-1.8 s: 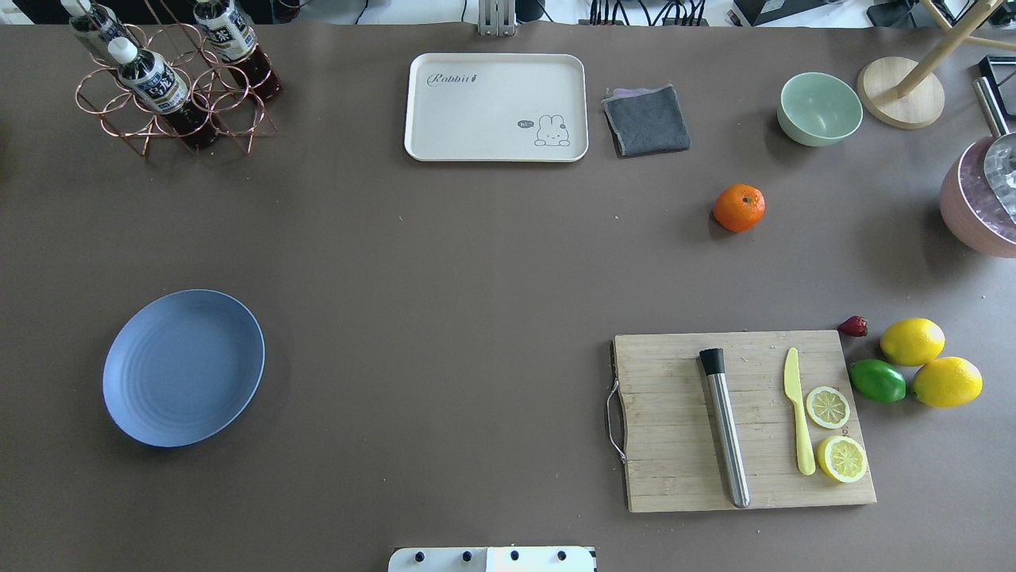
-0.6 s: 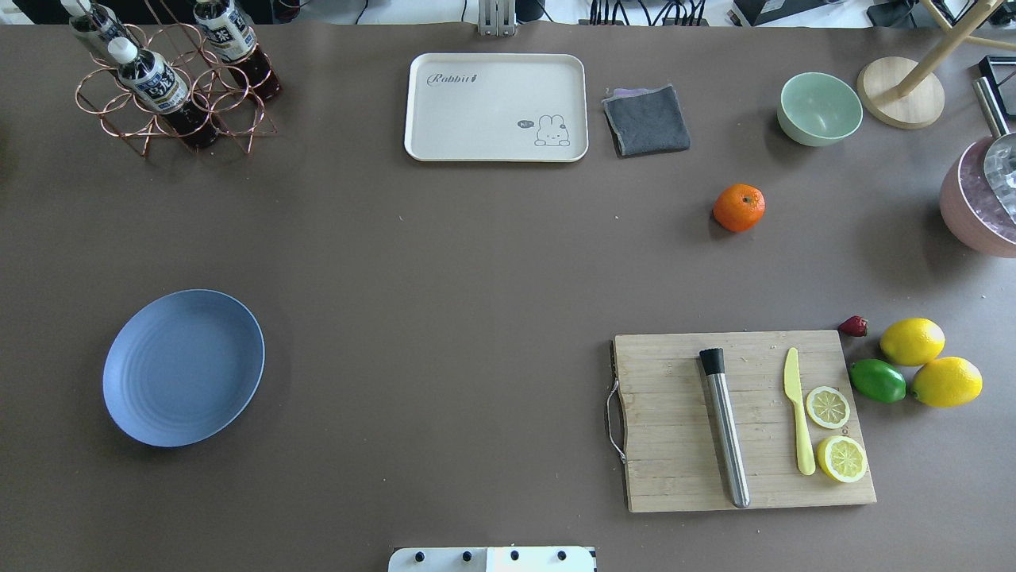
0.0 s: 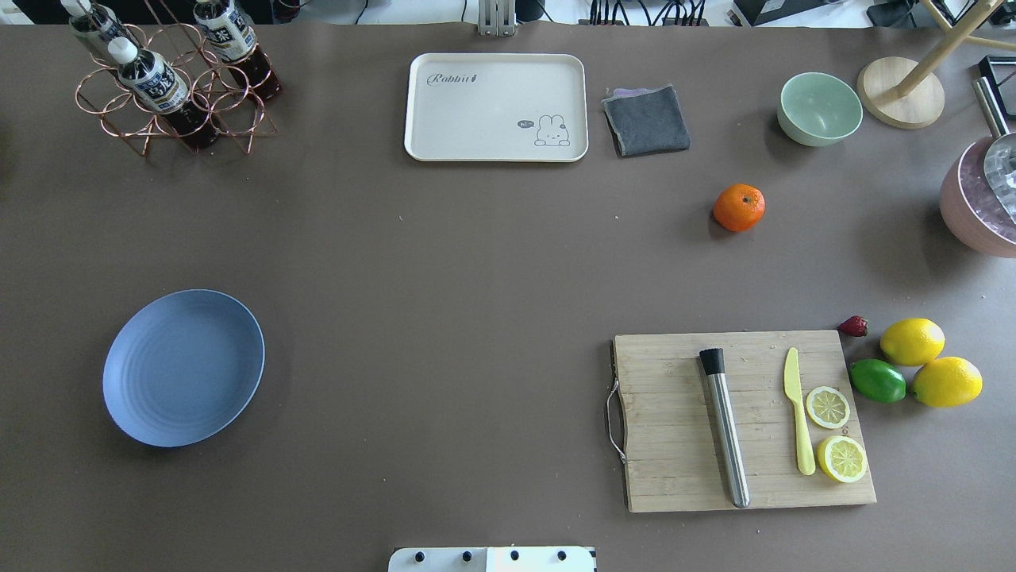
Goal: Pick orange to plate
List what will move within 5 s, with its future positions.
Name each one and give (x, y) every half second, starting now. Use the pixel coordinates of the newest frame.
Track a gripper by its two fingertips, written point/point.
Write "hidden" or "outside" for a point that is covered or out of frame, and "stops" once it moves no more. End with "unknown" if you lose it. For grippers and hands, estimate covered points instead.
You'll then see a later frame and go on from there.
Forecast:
blue plate: (184, 367) (184, 367) (184, 367) (184, 367) (184, 367) (184, 367) (184, 367) (184, 367) (184, 367) (215, 338) (303, 268)
robot's left gripper: outside outside outside outside outside (13, 277)/(58, 281) (97, 323)/(136, 325) (119, 342)/(144, 346) (117, 353)/(132, 355) (129, 349)/(131, 349) (230, 270)/(232, 269)
robot's right gripper: outside outside outside outside (1014, 201)/outside (892, 222)/(949, 228) (841, 238)/(897, 246) stops

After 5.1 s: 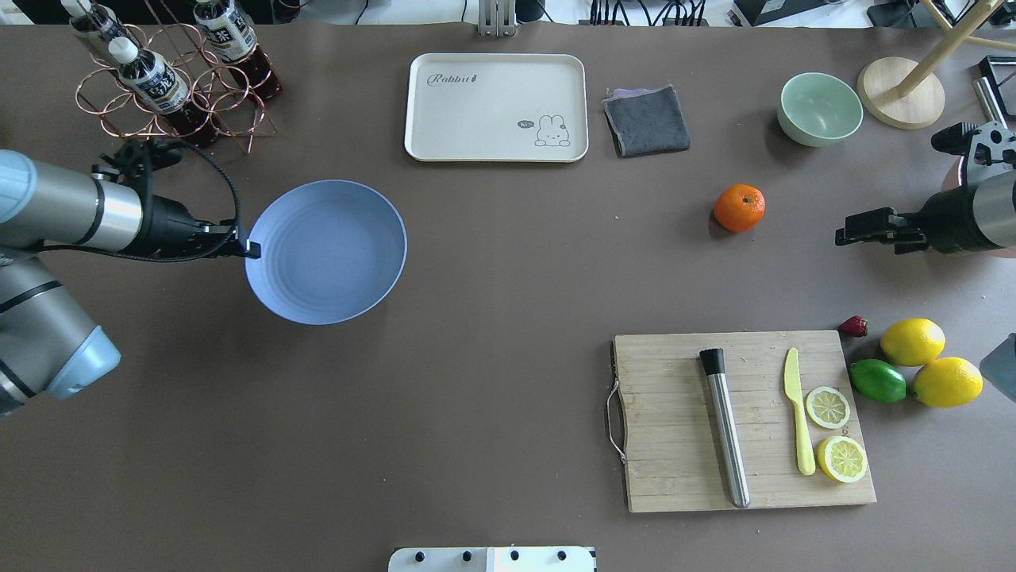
blue plate: (325, 251) (435, 247) (477, 253) (494, 268) (500, 273) stops
robot's left gripper: (250, 259)/(251, 259) (368, 247)/(370, 247) (420, 261)/(422, 261) (409, 265)/(431, 261) (246, 203)/(297, 203) (110, 193)/(164, 200) (93, 195)/(146, 203) stops
robot's right gripper: (839, 238)/(894, 246) (838, 238)/(894, 246) (837, 240)/(892, 247) (836, 240)/(892, 247) (827, 239)/(883, 246) (776, 219)/(830, 224) (735, 205)/(791, 209) (713, 193)/(767, 196) (720, 203)/(774, 203) (718, 210)/(771, 210) (714, 209)/(763, 210)

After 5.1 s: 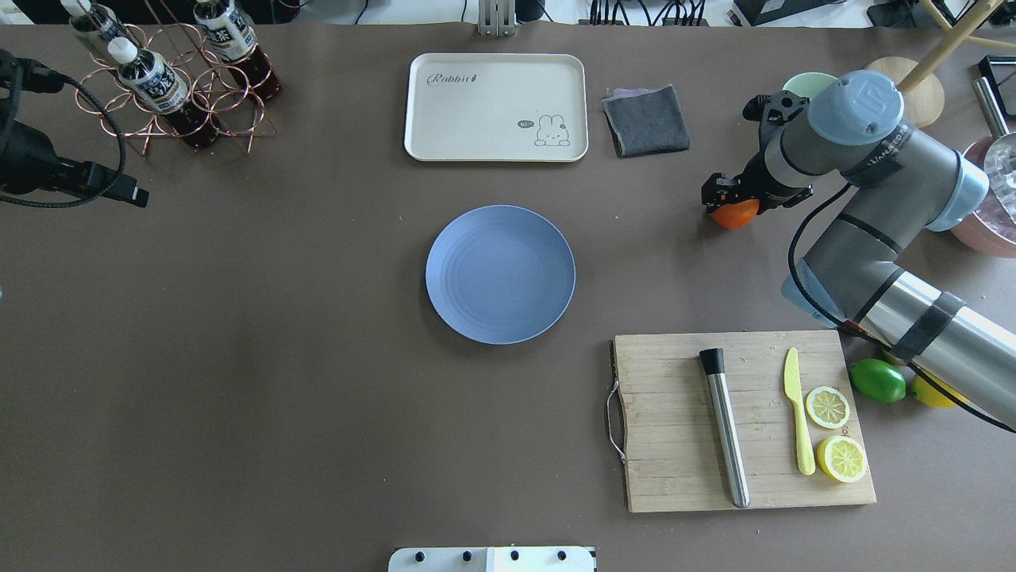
orange: (733, 205) (667, 206) (571, 227) (508, 256) (502, 268) stops
robot's left gripper: (91, 193)/(145, 201) (79, 200)/(131, 207) outside/(25, 224) outside outside outside outside outside outside outside outside
robot's right gripper: (712, 207)/(759, 208) (653, 195)/(696, 203) (548, 214)/(593, 226) (487, 250)/(532, 262) (482, 266)/(526, 277) (475, 250)/(531, 262) (532, 183)/(591, 195) (708, 141)/(768, 144) (951, 175)/(1011, 158) outside outside

